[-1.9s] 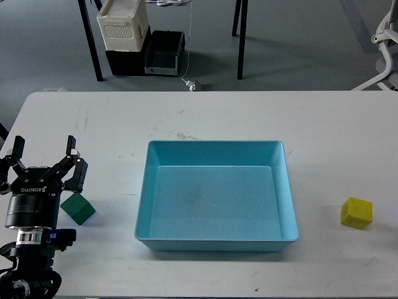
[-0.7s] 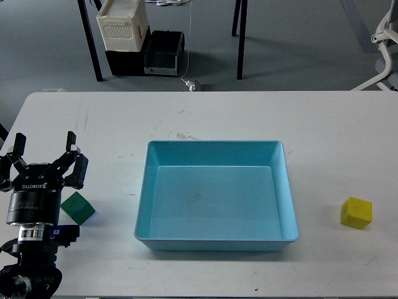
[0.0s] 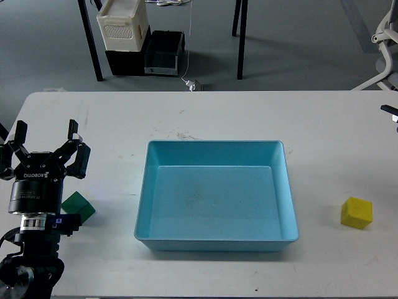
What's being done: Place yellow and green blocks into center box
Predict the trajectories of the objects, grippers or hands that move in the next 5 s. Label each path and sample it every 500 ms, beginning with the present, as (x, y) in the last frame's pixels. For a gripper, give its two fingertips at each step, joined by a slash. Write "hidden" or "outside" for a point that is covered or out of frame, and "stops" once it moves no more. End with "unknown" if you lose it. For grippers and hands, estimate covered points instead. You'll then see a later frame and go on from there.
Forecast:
yellow block: (357, 213) (357, 213) (357, 213) (357, 213) (353, 212) (345, 199) (314, 155) (255, 158) (209, 193) (199, 200) (198, 200)
robot's left gripper: (28, 121)/(76, 122) (38, 120)/(85, 122) (38, 121)/(85, 123) (40, 123)/(87, 124) (48, 125)/(94, 127) (48, 126)/(94, 128) (48, 126)/(94, 128) (48, 125)/(94, 127) (48, 125)/(94, 127) (58, 126)/(103, 129) (59, 126)/(104, 130)
robot's right gripper: outside/(382, 103) (348, 111)/(367, 147) (368, 178)/outside (349, 192)/(382, 211) (341, 199)/(356, 208) (346, 203)/(346, 203) (303, 123)/(303, 123) (232, 182)/(232, 182) (197, 192)/(197, 192) (184, 186)/(218, 189) (162, 156)/(197, 166)

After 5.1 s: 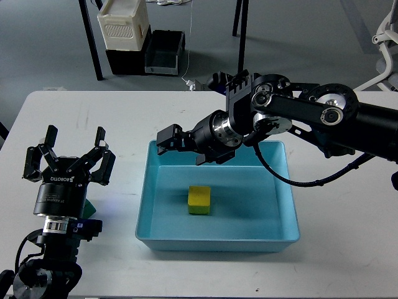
robot's left gripper: (59, 126)/(103, 129) (56, 124)/(101, 127) (55, 123)/(100, 126) (51, 124)/(97, 127) (51, 140)/(96, 142) (50, 136)/(95, 138) outside/(32, 93) outside outside/(96, 43) (195, 72)/(172, 100) (159, 159)/(128, 156)
robot's right gripper: (160, 135)/(195, 149) (203, 16)/(215, 61) outside outside outside outside outside/(380, 137) outside/(378, 136) outside/(380, 136) outside/(381, 135) outside/(388, 134)

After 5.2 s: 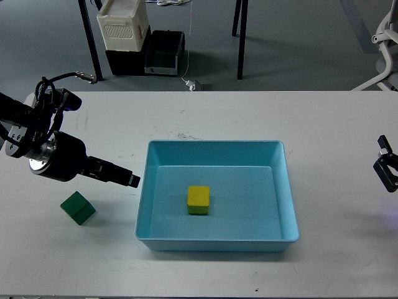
green block: (78, 208) (78, 208) (78, 208) (78, 208) (80, 209) (81, 206) (128, 166) (183, 138) (220, 158) (240, 177) (247, 191)
robot's left gripper: (137, 173)/(107, 167) (113, 199)/(87, 185) (99, 198)/(72, 183) (93, 204)/(67, 189) (95, 212)/(73, 200) (79, 207)/(79, 207) (122, 153)/(121, 153) (189, 135)/(188, 135) (221, 151)/(220, 150) (248, 184)/(246, 182) (254, 194)/(243, 183)
robot's right gripper: outside/(385, 136) outside/(386, 137) outside/(386, 140) outside/(386, 141) outside/(385, 142) outside/(386, 141) outside/(387, 143) outside/(388, 149) stops

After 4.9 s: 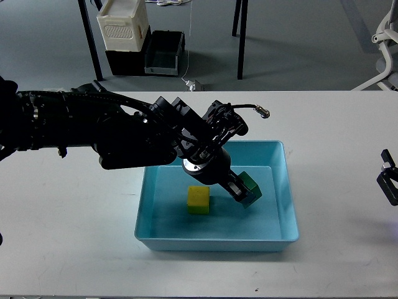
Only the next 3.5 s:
green block: (244, 189) (261, 202) (270, 227) stops
robot's left gripper: (251, 193)/(242, 183) (269, 201)/(249, 183) (269, 161)/(245, 148) outside/(277, 6) outside outside (18, 65)/(68, 72) outside/(42, 102)
robot's right gripper: outside/(388, 150) outside/(388, 150) outside/(387, 149) outside/(386, 135) outside/(385, 131) outside outside outside

